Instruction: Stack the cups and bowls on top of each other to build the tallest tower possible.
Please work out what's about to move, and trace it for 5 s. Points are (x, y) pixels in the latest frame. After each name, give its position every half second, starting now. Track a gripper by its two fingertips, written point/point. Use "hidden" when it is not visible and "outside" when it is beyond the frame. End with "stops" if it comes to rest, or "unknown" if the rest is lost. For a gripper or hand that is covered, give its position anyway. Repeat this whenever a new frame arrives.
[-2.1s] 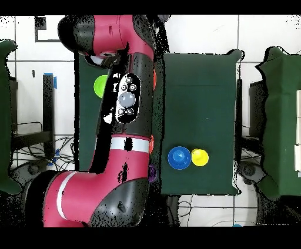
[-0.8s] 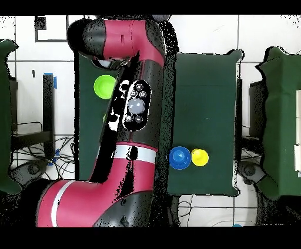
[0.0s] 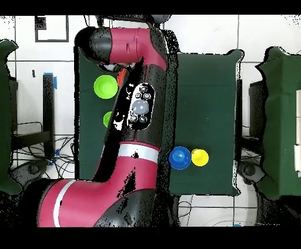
gripper: (133, 59)/(133, 59) (133, 63)/(133, 63) (134, 64)/(134, 64) (137, 63)/(137, 63) (138, 65)/(138, 65) (138, 68)/(138, 68) (137, 70)/(137, 70) (135, 68)/(135, 68) (136, 68)/(136, 68) stops

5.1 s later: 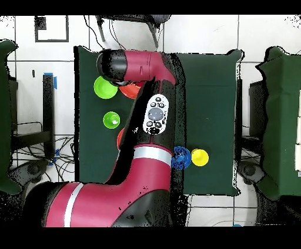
gripper: (138, 70)/(138, 70) (138, 76)/(138, 76) (135, 75)/(139, 78) (132, 73)/(139, 79) (132, 72)/(140, 78) (131, 68)/(139, 74) (131, 66)/(139, 72) (128, 67)/(136, 73) (117, 71)/(126, 76) (109, 72)/(118, 77) (108, 77)/(117, 82)

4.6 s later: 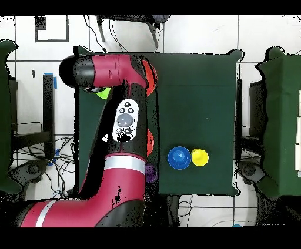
green bowl: (105, 87) (105, 87) hidden (105, 87) (105, 87) (106, 90) (106, 96) (106, 97) (108, 97) (108, 97) hidden
gripper: (109, 73)/(118, 78) (108, 78)/(117, 82) (107, 84)/(115, 89) (105, 88)/(112, 92) (106, 91)/(113, 96) (109, 96)/(116, 101) (111, 99)/(118, 104) (116, 98)/(116, 98) (117, 96)/(117, 96) (116, 95)/(120, 98) (115, 95)/(122, 100)

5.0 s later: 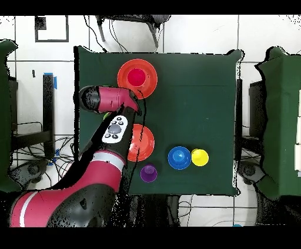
gripper: (115, 95)/(122, 100) (117, 94)/(124, 100) (116, 92)/(122, 98) (114, 90)/(121, 96) (112, 86)/(119, 93) (106, 85)/(114, 91) (95, 86)/(102, 92) (89, 86)/(96, 93) (91, 86)/(98, 92) (94, 92)/(100, 99) (94, 97)/(101, 103)

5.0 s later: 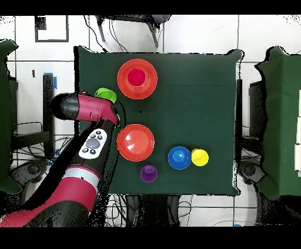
green bowl: (106, 98) (108, 98) (113, 98) (114, 100) (110, 99) (102, 95) (99, 97) (96, 101) (94, 100) hidden hidden
gripper: (94, 97)/(101, 103) (97, 98)/(100, 101) (104, 93)/(104, 93) (105, 95)/(105, 95) (101, 94)/(101, 94) (92, 90)/(92, 90) (89, 91)/(89, 91) (85, 100)/(85, 100) (86, 95)/(86, 95) (102, 81)/(102, 81) (123, 73)/(123, 73)

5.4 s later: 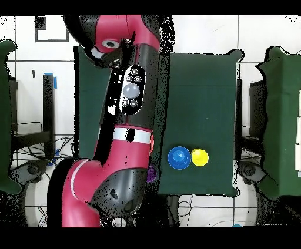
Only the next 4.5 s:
green bowl: hidden hidden hidden hidden (129, 75) (132, 72) (137, 69) (138, 65) (136, 61) (133, 62)
gripper: (127, 73)/(127, 73) (125, 80)/(125, 80) (123, 80)/(123, 80) (122, 77)/(122, 77) (122, 72)/(122, 72) (122, 68)/(122, 68) (126, 64)/(126, 64) (127, 61)/(127, 61) (123, 57)/(123, 57) (119, 57)/(119, 57)

